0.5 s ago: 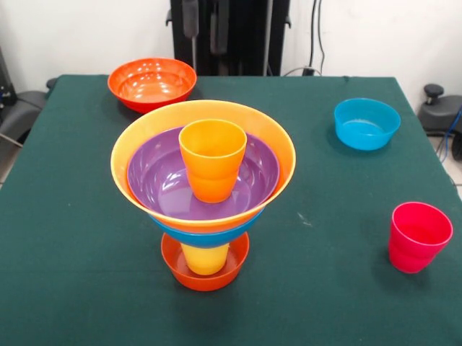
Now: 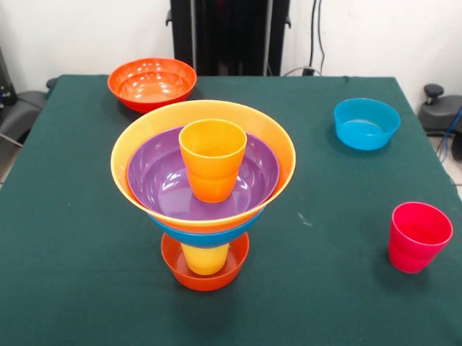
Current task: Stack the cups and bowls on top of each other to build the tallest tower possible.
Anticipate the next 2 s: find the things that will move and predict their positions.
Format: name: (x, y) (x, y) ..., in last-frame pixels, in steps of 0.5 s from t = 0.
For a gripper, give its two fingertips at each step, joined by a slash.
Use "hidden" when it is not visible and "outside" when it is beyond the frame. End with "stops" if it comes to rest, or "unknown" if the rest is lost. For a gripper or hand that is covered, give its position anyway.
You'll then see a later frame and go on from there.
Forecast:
gripper: outside outside outside outside (407, 17)/(371, 10)

